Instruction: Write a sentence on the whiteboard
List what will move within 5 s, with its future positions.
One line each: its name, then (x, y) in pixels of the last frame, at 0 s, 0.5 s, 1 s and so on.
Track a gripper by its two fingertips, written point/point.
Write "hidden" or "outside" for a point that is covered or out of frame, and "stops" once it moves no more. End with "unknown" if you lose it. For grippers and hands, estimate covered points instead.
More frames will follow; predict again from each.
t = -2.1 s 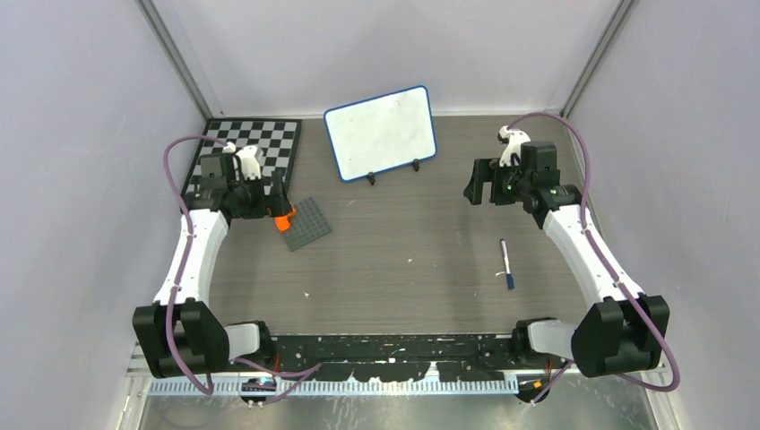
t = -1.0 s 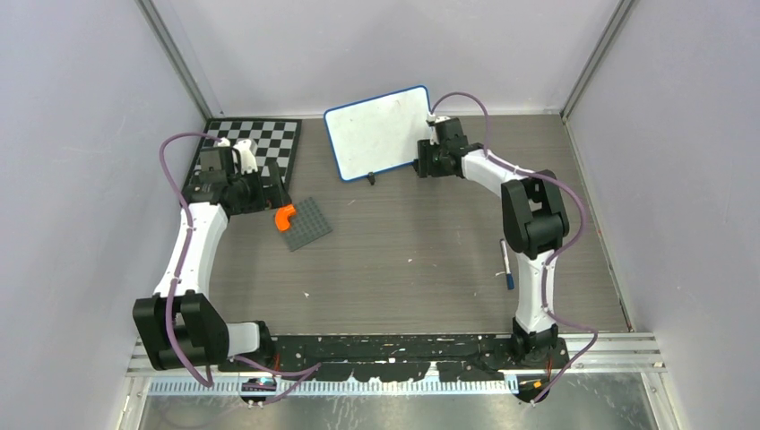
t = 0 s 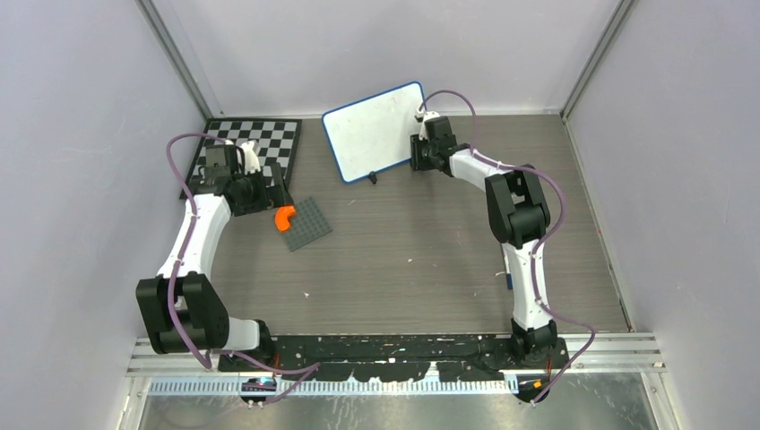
blue-framed whiteboard: (378, 132) (381, 136) (388, 147) (398, 184) (397, 217) (405, 229) stops
white marker pen: (507, 264) (507, 264) (507, 264) (507, 264) (507, 264) (507, 264) (507, 264) (507, 264) (507, 264) (506, 246) (498, 150)
blue marker cap: (509, 282) (509, 282) (509, 282) (509, 282) (509, 282) (509, 282) (509, 282) (509, 282) (509, 282) (506, 264) (488, 173)
robot's left gripper: (260, 209)/(292, 201) (260, 207)/(292, 200) (261, 207)/(292, 200) (259, 201)/(291, 194) (256, 198)/(288, 189) (255, 198)/(287, 189) (256, 197)/(288, 191) (257, 196)/(289, 189) (256, 194)/(288, 187) (252, 191)/(285, 183) (267, 153)/(297, 154)
robot's right gripper: (411, 164)/(420, 163) (413, 160)/(414, 160) (422, 179)/(424, 179) (436, 218)/(439, 217) (444, 246)/(447, 245) (447, 253)/(454, 248) (454, 246)/(474, 232) (507, 249)/(522, 245) (498, 252)/(511, 250) (508, 249)/(508, 249) (511, 143)/(511, 143)

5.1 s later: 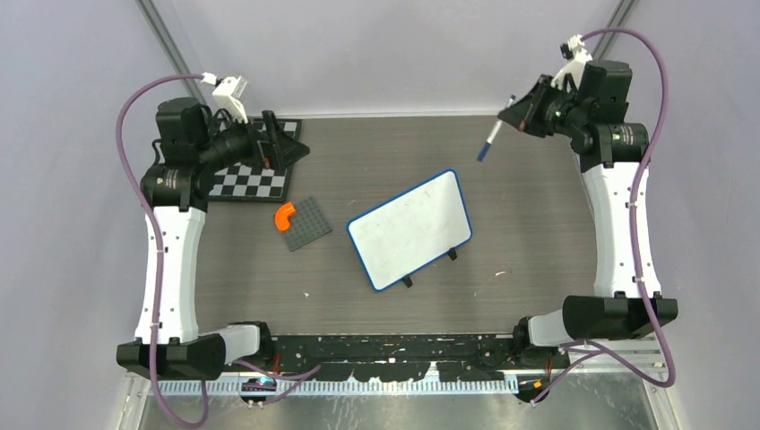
white marker pen: (496, 128) (438, 121) (417, 131) (412, 134) (391, 161) (391, 186) (394, 192) (397, 195) (398, 200) (398, 200) (425, 175)
blue marker cap: (483, 152) (423, 142) (401, 150) (395, 153) (370, 176) (369, 196) (372, 201) (374, 205) (375, 208) (375, 209) (352, 208)
robot's left gripper: (280, 142)/(309, 147) (353, 141)/(377, 156) (388, 152)/(408, 164) (398, 157)/(400, 158) (370, 182)/(371, 184) (370, 202)/(371, 204) (374, 207)/(374, 209) (377, 208)/(377, 211) (378, 213)/(379, 216) (379, 215)/(379, 217) (364, 210)/(365, 212)
robot's right gripper: (501, 116)/(502, 116) (447, 110)/(447, 110) (424, 121)/(424, 122) (414, 122)/(421, 129) (424, 144)/(432, 150) (405, 197)/(412, 194) (393, 193)/(402, 192) (388, 201)/(393, 201) (390, 209)/(393, 208) (390, 207)/(392, 206) (407, 188)/(409, 188)

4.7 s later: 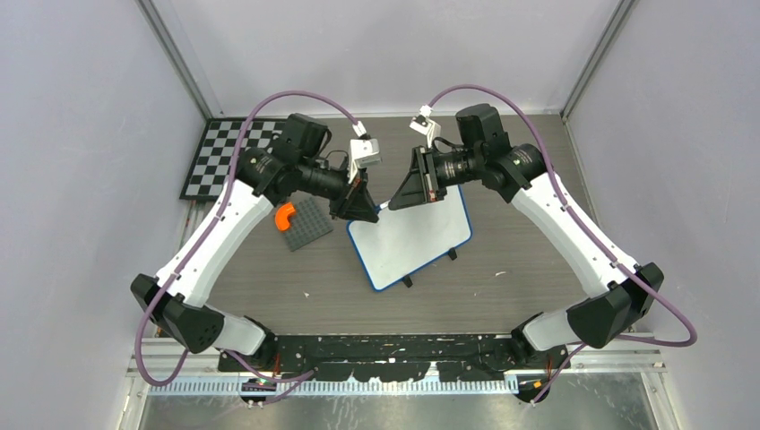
white marker pen: (398, 201) (440, 161) (446, 189) (444, 209) (443, 224) (440, 235) (433, 246) (426, 256) (423, 258) (421, 258) (417, 254)
blue marker cap: (375, 209) (340, 207) hidden hidden hidden (302, 261) stops
robot's left gripper: (379, 215)/(379, 218) (343, 209)/(343, 212) (307, 242)/(308, 244) (302, 257)/(303, 258) (299, 257)/(307, 267) (296, 216)/(315, 237) (311, 200)/(333, 215) (343, 223)/(359, 234) (349, 227)/(364, 237) (353, 233)/(364, 242) (355, 235)/(363, 242)
robot's right gripper: (390, 207)/(391, 207) (438, 166)/(439, 166) (450, 192)/(451, 192) (449, 207)/(450, 207) (447, 228)/(449, 228) (439, 244)/(441, 242) (435, 248)/(436, 246) (427, 258)/(428, 255) (423, 257)/(425, 254) (422, 261)/(423, 258) (417, 257)/(418, 254)

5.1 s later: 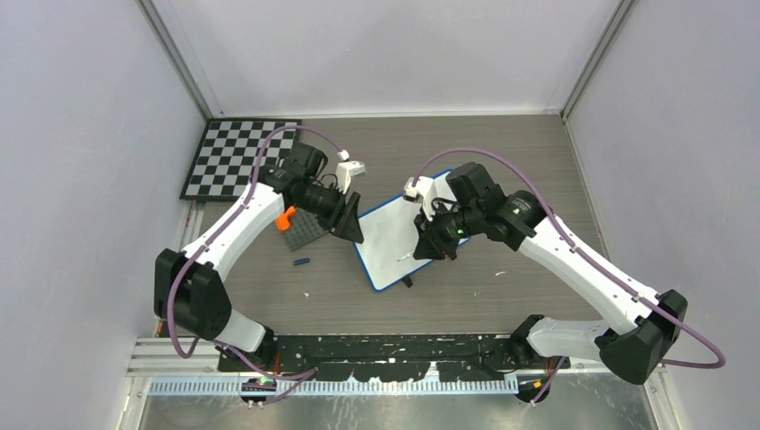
white marker pen: (416, 252) (404, 234) (400, 228) (403, 223) (406, 221) (404, 222) (395, 225) (401, 227) (398, 228) (395, 230) (391, 229)
robot's left gripper: (356, 233)/(364, 239) (365, 225)/(366, 225) (365, 221)/(366, 221) (362, 224)/(366, 226) (365, 221)/(369, 222) (370, 213)/(374, 215) (376, 211)/(376, 212) (375, 222)/(376, 223) (378, 219)/(382, 222) (373, 215)/(374, 216) (374, 216)/(376, 217)
robot's right gripper: (415, 255)/(417, 252) (404, 237)/(405, 234) (398, 233)/(400, 230) (400, 223)/(402, 220) (405, 224)/(407, 221) (403, 225)/(404, 222) (393, 226)/(394, 223) (400, 228)/(402, 224) (400, 227)/(402, 224) (392, 232)/(393, 229) (386, 235)/(388, 232)

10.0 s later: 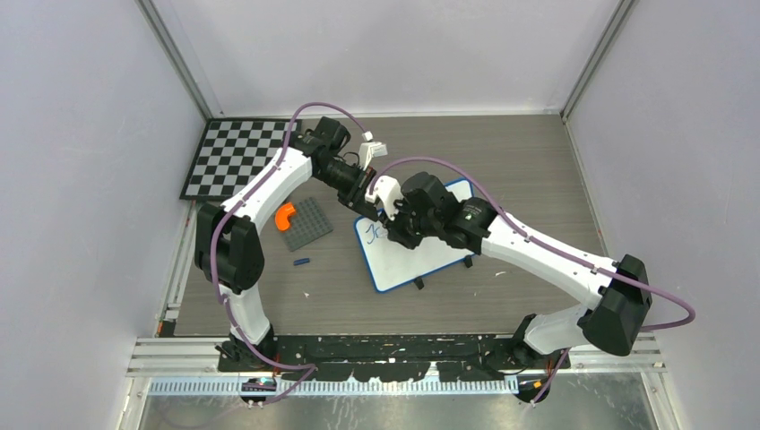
white marker pen: (392, 230) (398, 232) (397, 225) (395, 224) (397, 223) (400, 224) (403, 226) (405, 221) (405, 219) (405, 226) (405, 230)
robot's right gripper: (392, 235)/(393, 232) (396, 235)/(398, 232) (395, 227)/(398, 224) (392, 227)/(394, 223) (395, 226)/(397, 223) (396, 225)/(399, 222) (400, 229)/(402, 226) (402, 222)/(405, 219) (402, 220)/(404, 216) (402, 227)/(405, 224) (399, 238)/(401, 235)

